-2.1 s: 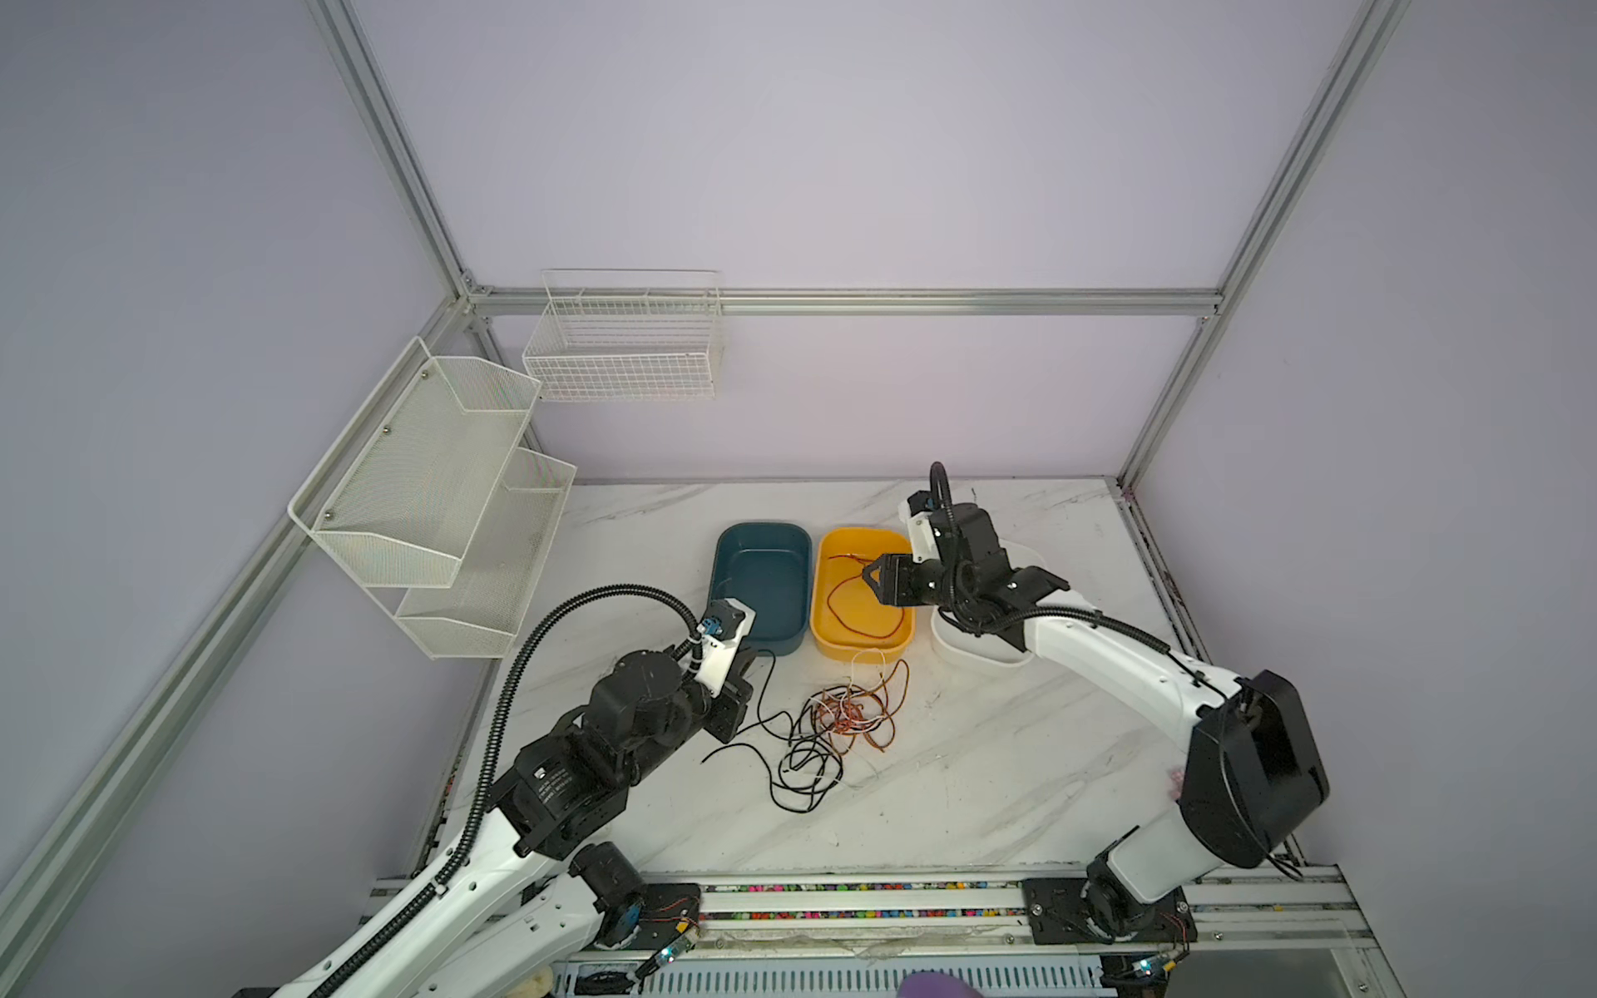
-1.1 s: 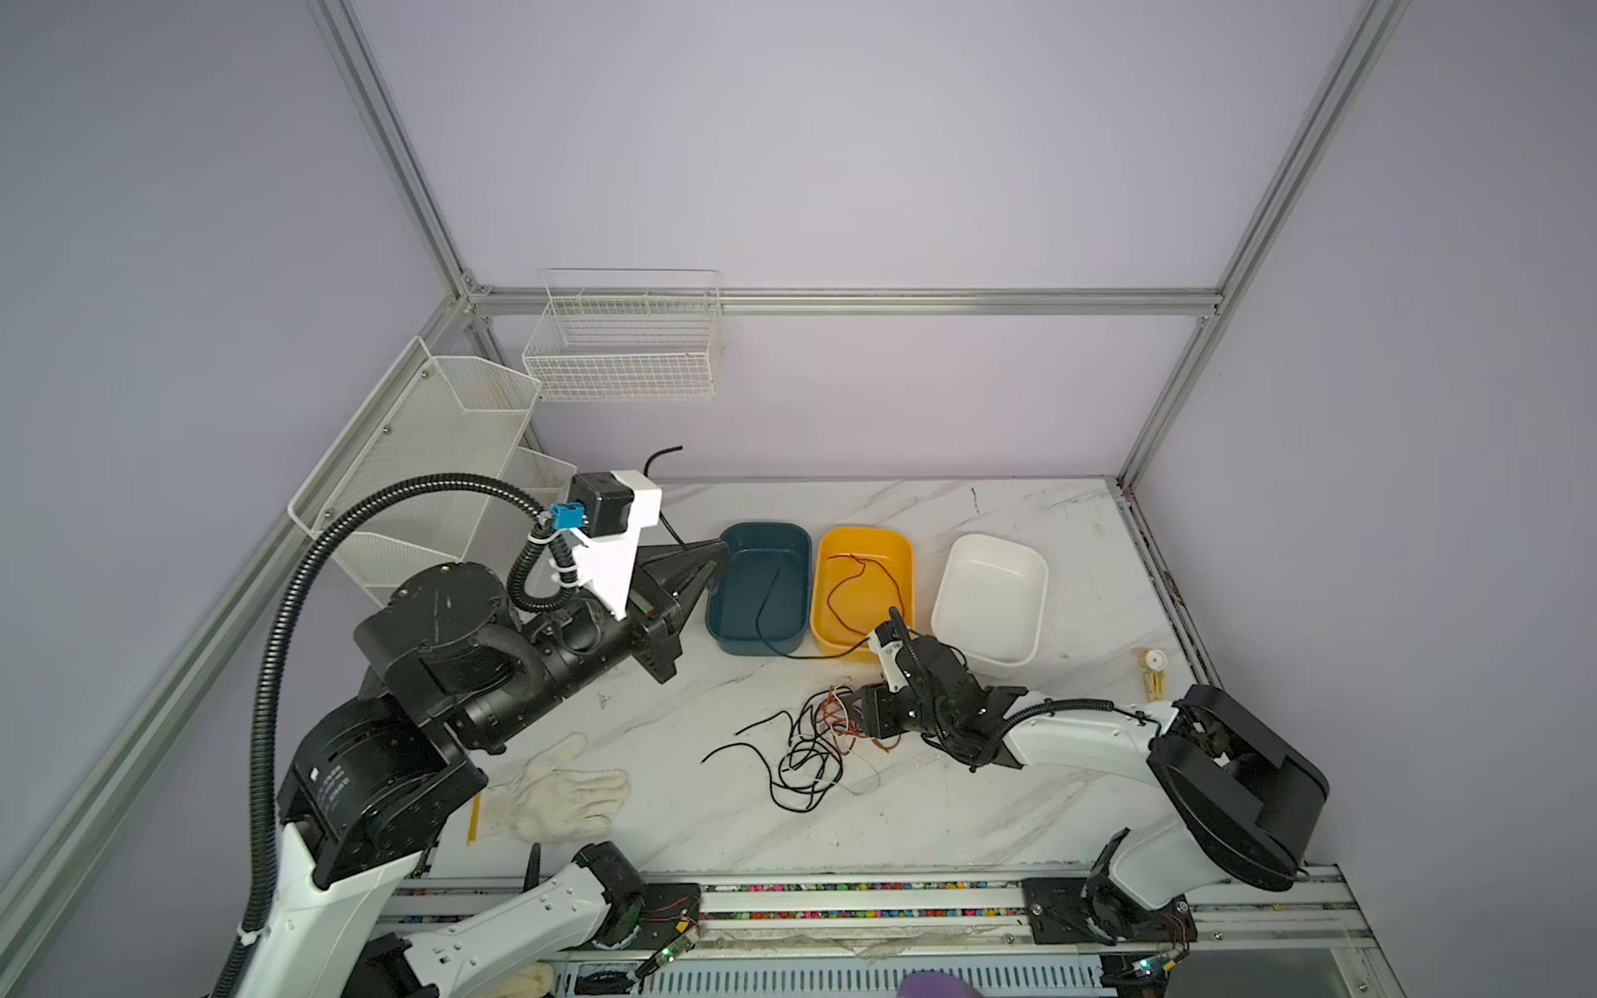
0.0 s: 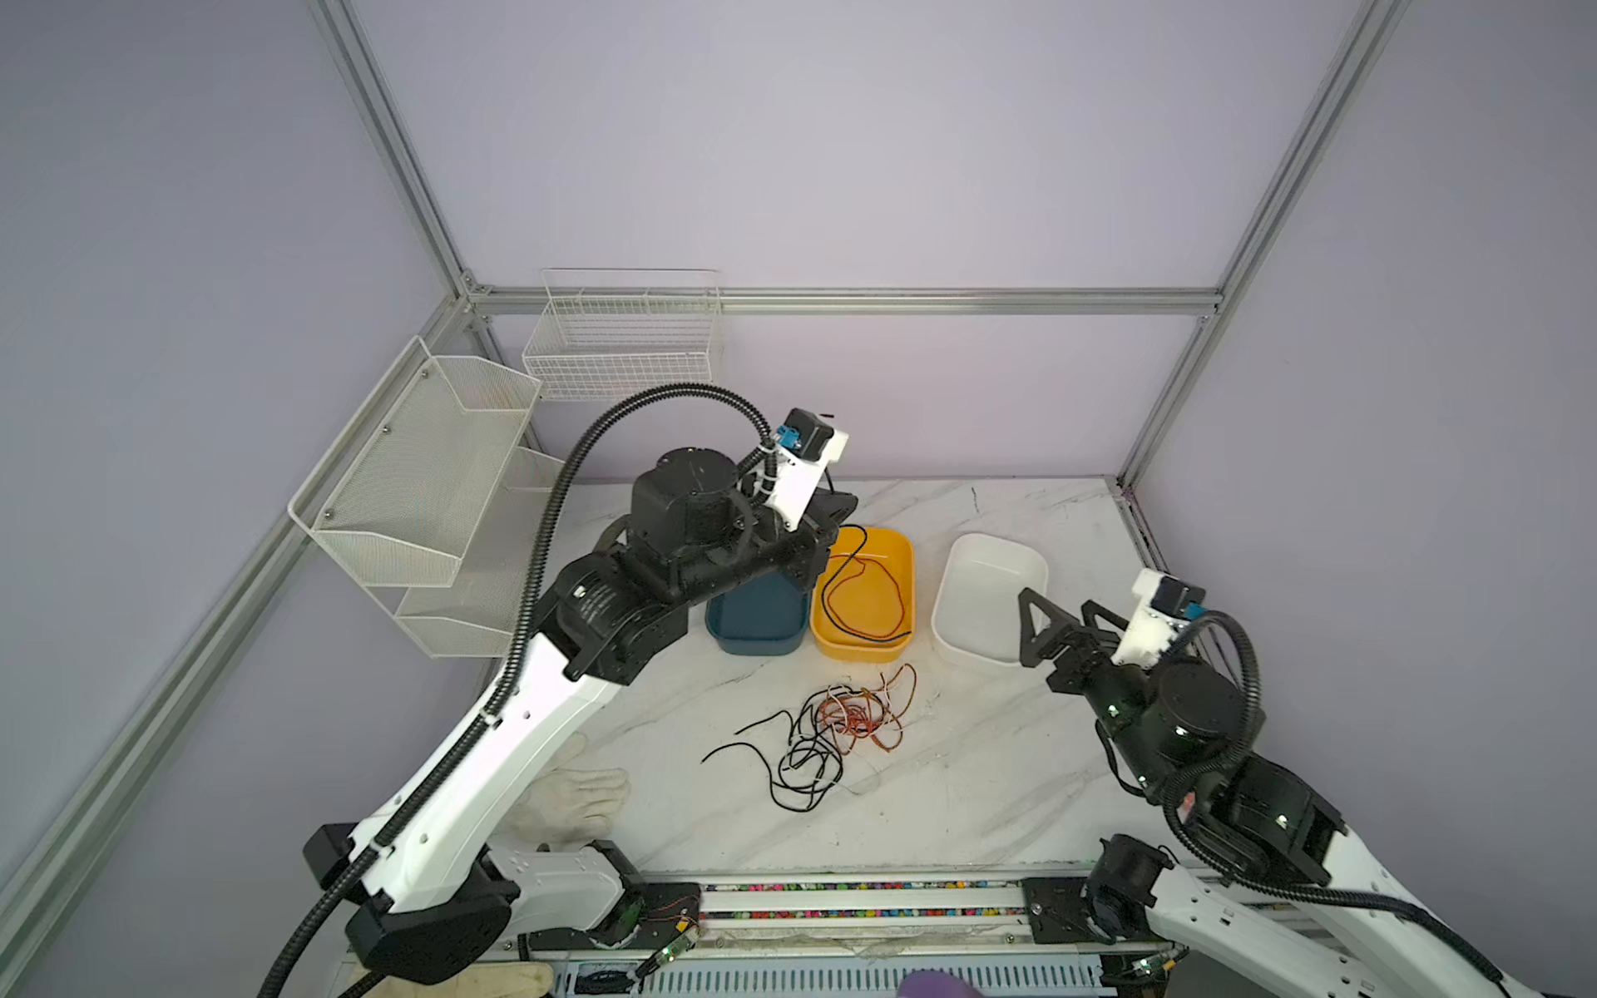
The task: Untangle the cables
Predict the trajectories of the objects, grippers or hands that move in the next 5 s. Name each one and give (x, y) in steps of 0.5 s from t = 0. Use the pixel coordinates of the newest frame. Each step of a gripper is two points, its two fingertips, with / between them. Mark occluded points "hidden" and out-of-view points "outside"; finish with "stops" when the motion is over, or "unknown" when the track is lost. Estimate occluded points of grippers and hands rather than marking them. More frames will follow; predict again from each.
short black cable: (851, 579) (943, 571) (988, 591) (992, 618) stops
robot's left gripper: (854, 501)/(855, 502) (953, 489)/(954, 490) (1014, 528)/(1015, 529) (1020, 594)/(1021, 595) (1010, 630)/(1011, 631) (1003, 631)/(1018, 645) (1016, 588)/(1046, 616) (957, 493)/(1000, 526) (816, 537)/(876, 573) (696, 600)/(767, 623) (686, 615)/(757, 637)
robot's right gripper: (1022, 592)/(1081, 605) (1138, 604)/(1191, 627) (1173, 626)/(1222, 643) (1168, 634)/(1217, 648) (1163, 635)/(1213, 648) (1163, 635)/(1213, 648) (1159, 632)/(1211, 646) (1087, 622)/(1150, 630) (893, 669)/(944, 654) (858, 689)/(886, 682) (860, 696)/(868, 694)

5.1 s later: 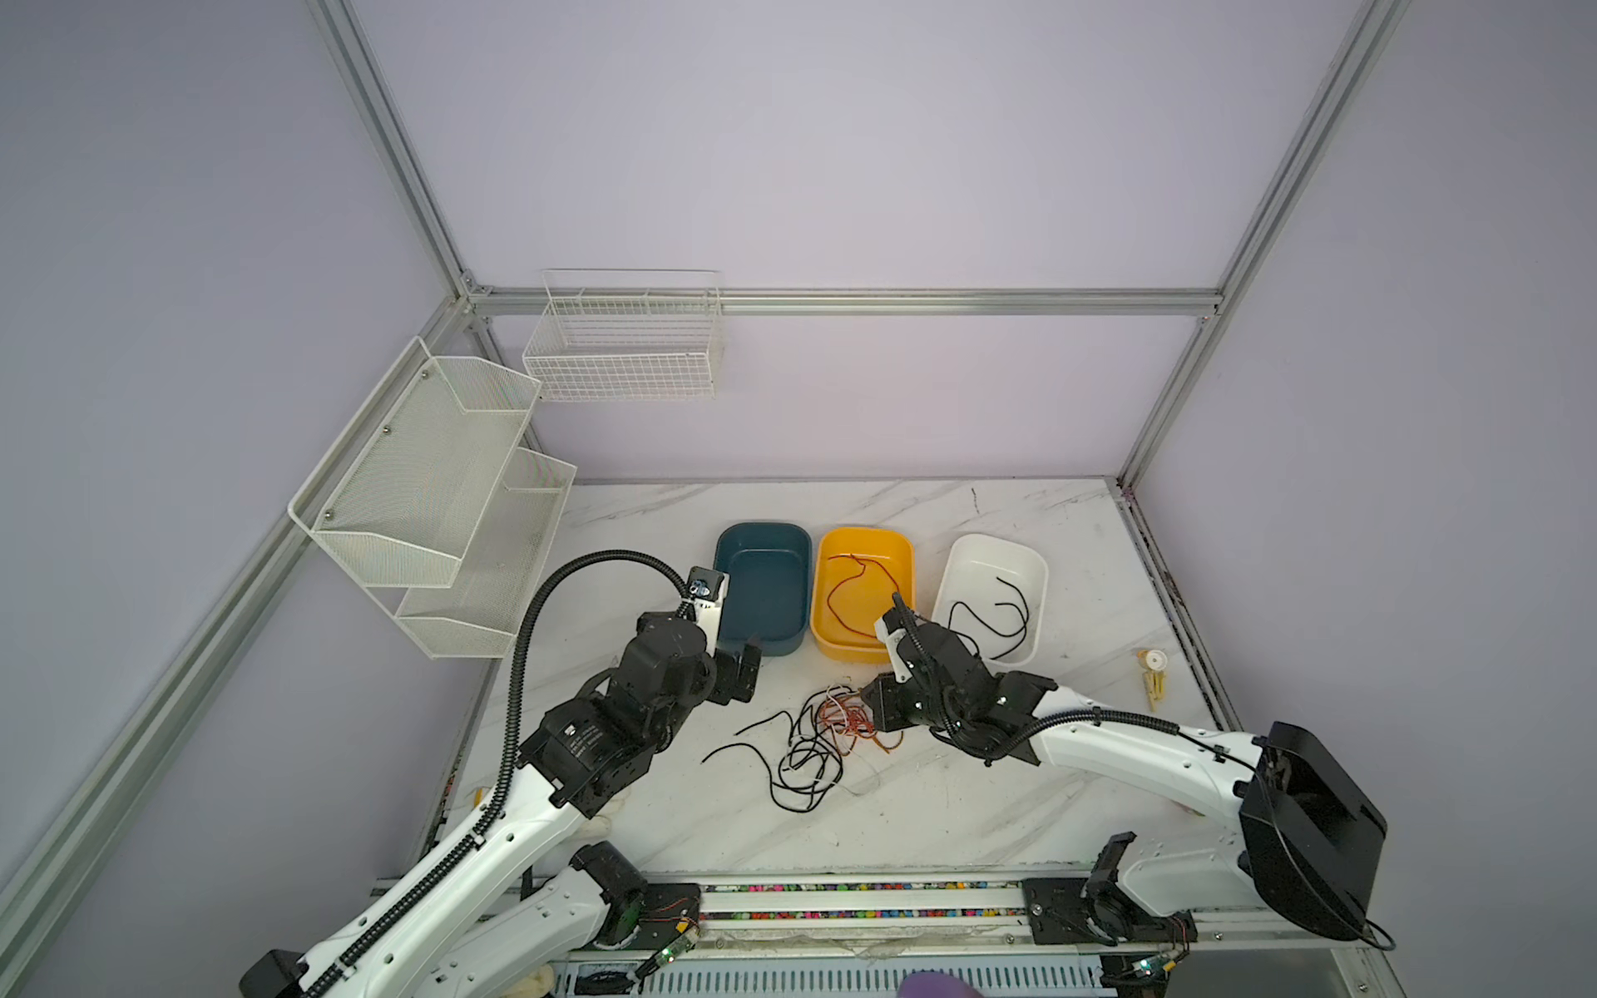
red cable: (848, 716) (846, 696) (848, 669) (845, 694) (843, 705) (848, 709) (849, 712) (844, 722) (836, 736) (858, 729) (860, 740)
red cable: (871, 706) (867, 685) (863, 654) (863, 676) (863, 686) (871, 688) (877, 688) (876, 693) (871, 701) (888, 694) (901, 696)
red cable: (853, 719) (851, 704) (852, 682) (848, 706) (846, 718) (849, 723) (851, 728) (845, 740) (836, 756) (858, 746) (863, 759)
thin white cable: (863, 696) (856, 686) (848, 662) (849, 687) (851, 703) (855, 708) (858, 712) (857, 719) (853, 729) (871, 726) (878, 734)
robot's left gripper: (686, 616)/(757, 637) (692, 618)/(762, 640) (718, 626)/(783, 656) (783, 660)/(830, 703) (797, 679)/(827, 709) (787, 675)/(816, 705) (800, 686)/(821, 712) (814, 704)/(820, 713) (820, 713)/(821, 714) (825, 717)/(840, 741) (806, 692)/(830, 726)
robot's right gripper: (863, 695)/(866, 694) (878, 640)/(880, 639) (883, 617)/(885, 616) (877, 649)/(879, 647) (884, 658)/(885, 657) (900, 659)/(901, 657) (906, 661)/(907, 659) (904, 663)/(905, 661) (900, 676)/(902, 674) (917, 672)/(918, 670) (930, 673)/(931, 671)

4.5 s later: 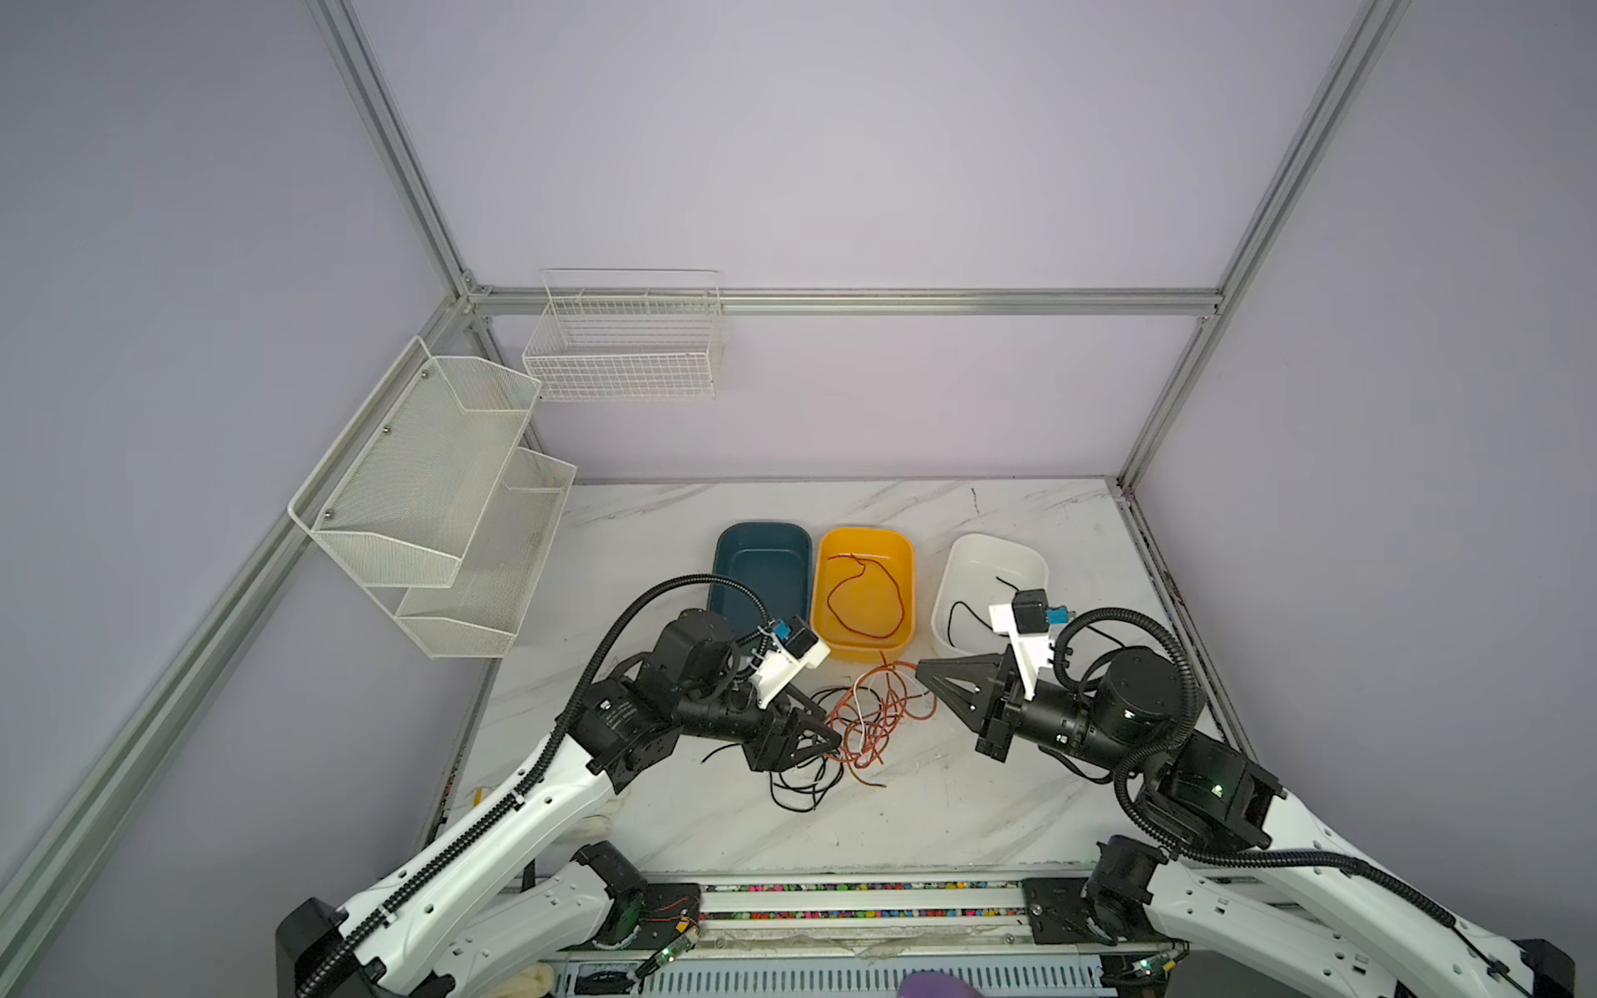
red cable: (858, 729) (860, 740) (861, 751) (862, 746) (863, 741) (865, 737) (866, 739) (860, 744) (818, 725) (747, 681) (735, 625)
red cable: (888, 694) (901, 696) (913, 699) (915, 687) (917, 676) (925, 669) (936, 663) (950, 657) (955, 666) (950, 684) (958, 695)
red cable: (858, 746) (863, 758) (868, 771) (868, 769) (868, 767) (870, 763) (872, 766) (869, 773) (849, 764) (866, 760) (908, 751)
thin white cable: (871, 726) (878, 734) (886, 741) (891, 737) (896, 733) (902, 730) (903, 733) (895, 742) (877, 749) (873, 750) (888, 746)
robot's left gripper: (825, 717)/(840, 741) (806, 692)/(830, 726) (818, 705)/(841, 739) (839, 730)/(855, 769) (847, 742)/(861, 779) (849, 750)/(858, 772) (851, 759)/(854, 766) (835, 760)/(836, 761) (790, 750)/(791, 752) (703, 683)/(704, 684) (675, 629)/(677, 630)
robot's right gripper: (917, 672)/(918, 670) (930, 673)/(931, 671) (946, 676)/(947, 674) (967, 653)/(967, 651) (954, 640)/(954, 638) (955, 637)/(956, 635) (969, 634)/(970, 632) (1023, 606)/(1024, 605) (1026, 624)/(1028, 624) (1024, 639)/(1026, 640) (1001, 660)/(1003, 661)

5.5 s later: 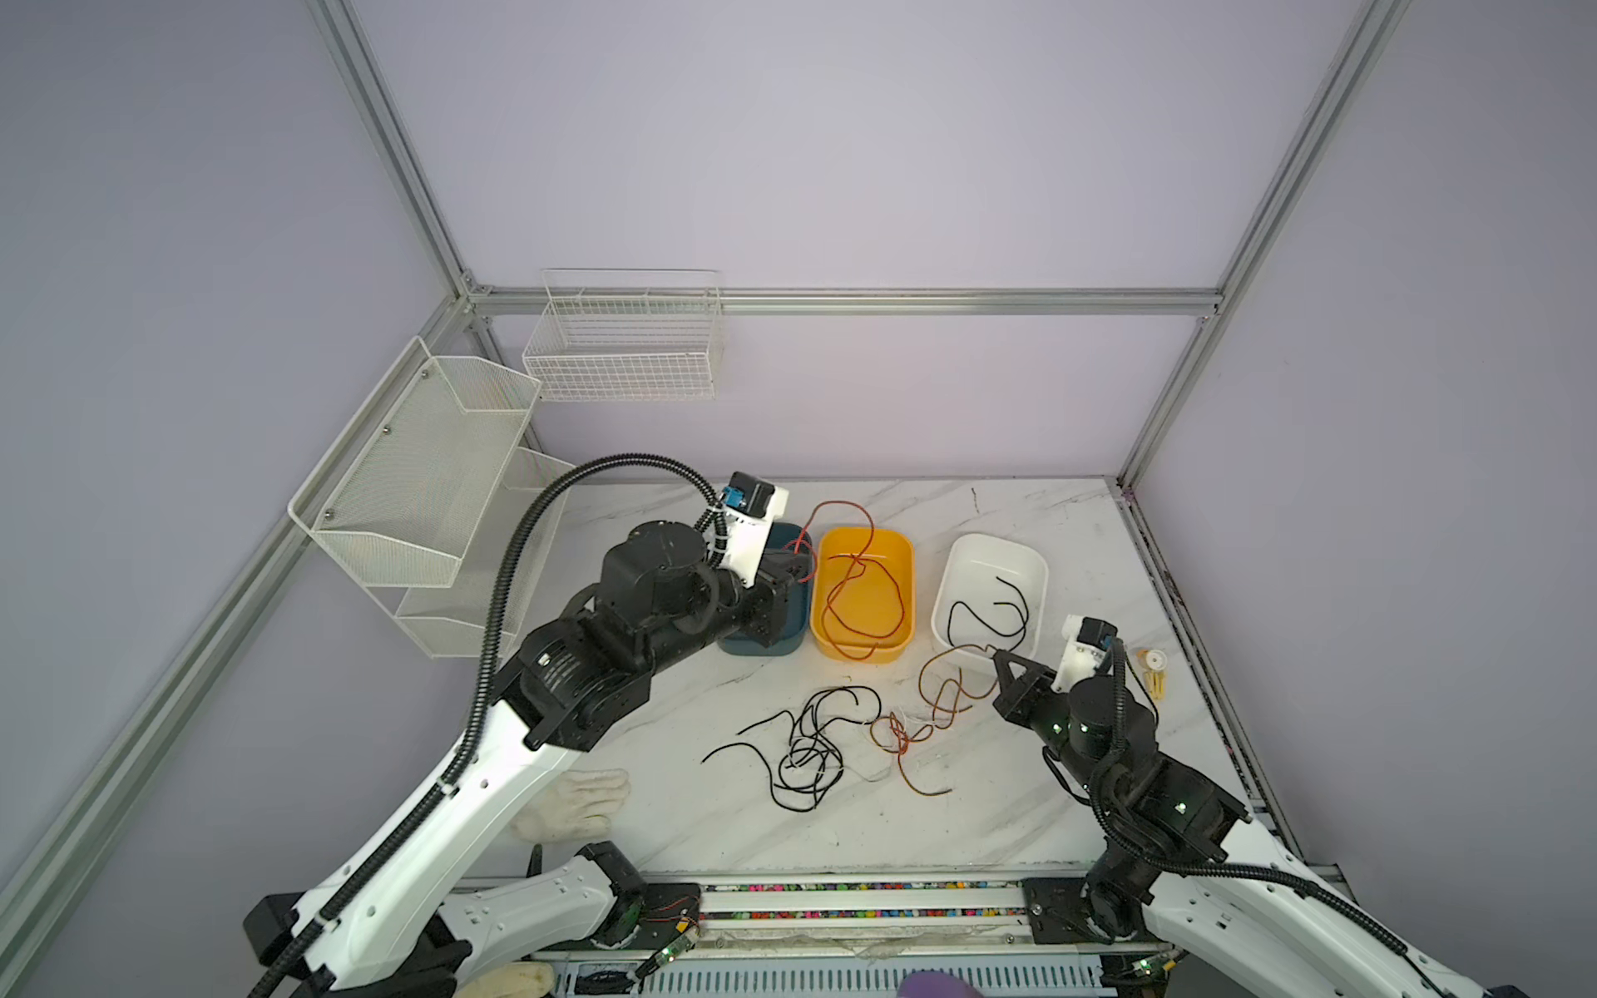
red cable: (843, 571) (861, 541) (864, 562) (868, 582) (868, 589) stops
robot's left gripper: (805, 559)/(806, 560) (849, 516)/(850, 517) (876, 526)/(877, 526) (871, 565)/(872, 566) (863, 586)/(864, 586) (852, 594)/(862, 595) (838, 567)/(862, 569) (845, 623)/(873, 627) (867, 707)/(894, 718) (881, 741)/(909, 750) (879, 739)/(908, 748)

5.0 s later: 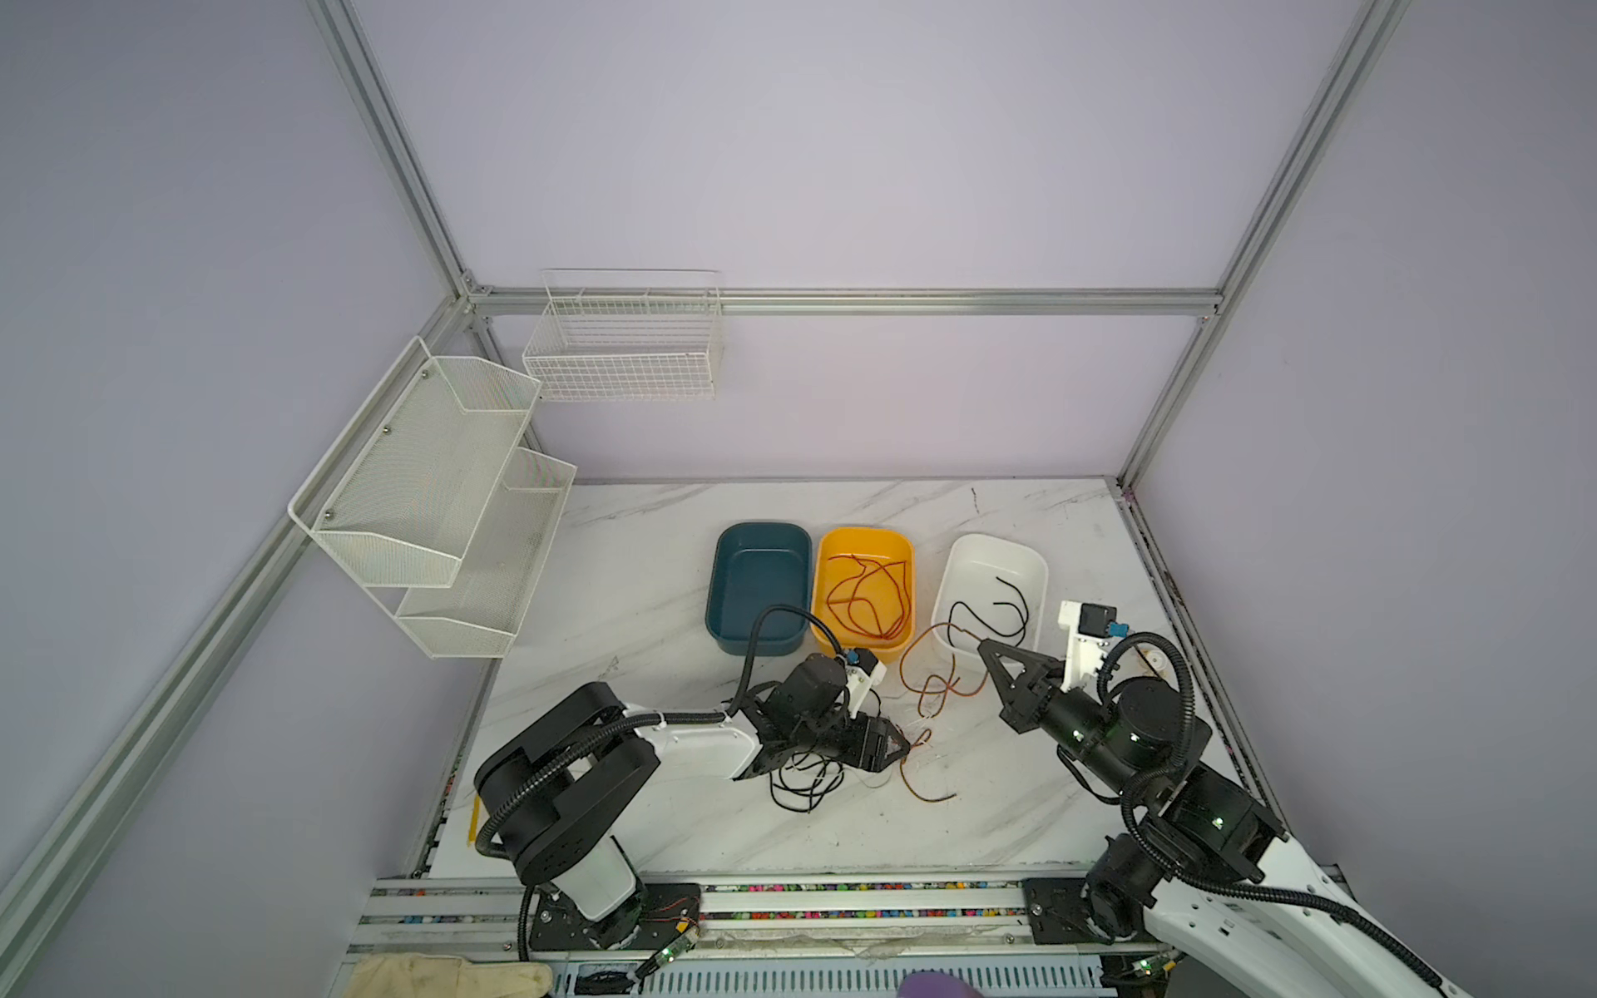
red cable: (938, 671) (936, 669) (943, 669) (932, 674) (920, 679) (929, 689) (950, 677) (948, 657) (912, 669) (882, 685) (863, 691)
red cable: (913, 758) (913, 758) (893, 751) (821, 715) (748, 678) (677, 652) (655, 641) (716, 660) (769, 680) (795, 683) (823, 681)
thin white cable: (888, 753) (888, 753) (883, 746) (823, 707) (763, 667) (701, 648) (712, 630) (748, 646) (770, 673) (794, 682) (821, 689)
robot's left gripper: (879, 739)/(908, 748) (892, 730)/(912, 736) (897, 725)/(899, 726) (858, 691)/(859, 692) (760, 672)/(761, 672) (665, 633)/(667, 633) (646, 634)/(648, 634) (734, 656)/(735, 657) (777, 671)/(778, 672) (799, 671)/(801, 672) (821, 665)/(822, 666)
robot's right gripper: (981, 644)/(983, 644) (978, 643)/(979, 643) (986, 639)/(988, 639) (991, 654)/(993, 655) (987, 666)/(989, 667) (991, 679)/(993, 679) (1003, 660)/(1005, 661) (989, 624)/(991, 624) (965, 626)/(967, 625) (913, 661)/(915, 661) (887, 671)/(900, 664)

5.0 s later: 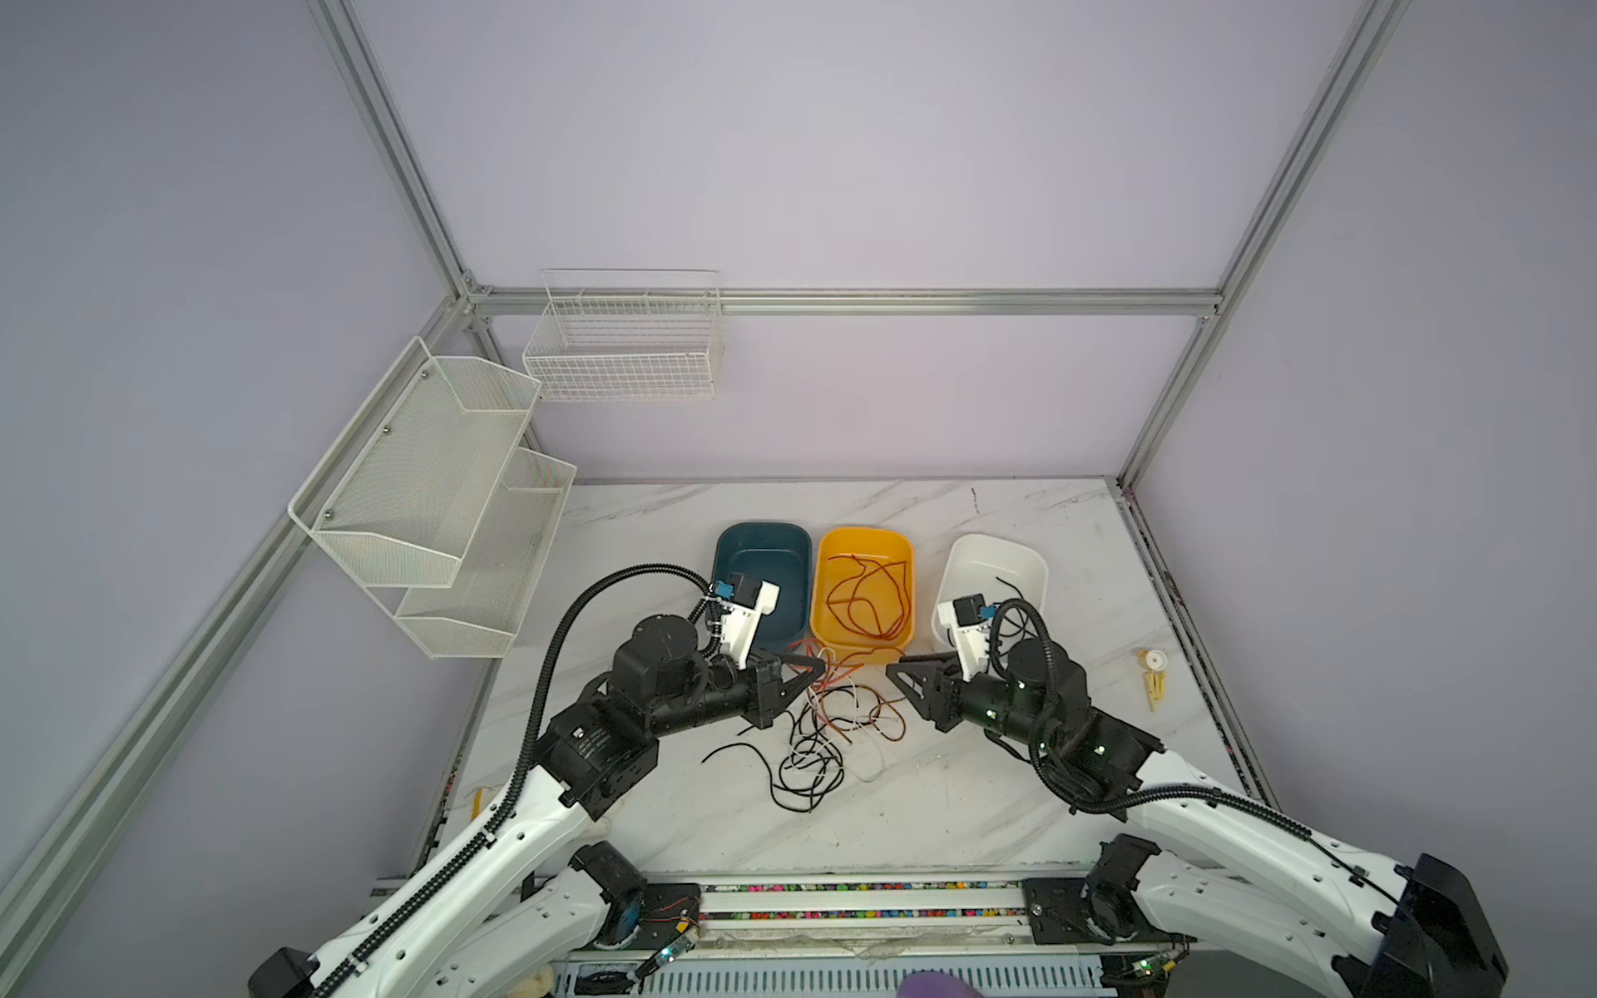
red cable: (823, 681) (841, 681) (847, 683) (847, 694) (845, 708) (845, 714) (852, 707) (865, 712) stops
thin white cable: (821, 689) (833, 691) (840, 689) (849, 686) (860, 683) (872, 676) (878, 659) (872, 652) stops
robot's left gripper: (821, 665)/(822, 666) (836, 661)/(837, 661) (841, 653)/(842, 654) (845, 654)/(846, 654) (842, 656)/(847, 658) (838, 666)/(840, 666) (833, 689)/(845, 691) (840, 706)/(858, 708) (860, 736)/(881, 739) (861, 737)/(883, 740) (886, 719)/(901, 722)
robot's right gripper: (887, 671)/(900, 664) (858, 681)/(876, 663) (842, 664)/(861, 646) (840, 653)/(850, 644) (854, 639)/(856, 638) (882, 633)/(884, 632) (892, 616)/(894, 615) (881, 613)/(882, 612) (874, 602)/(876, 601) stops

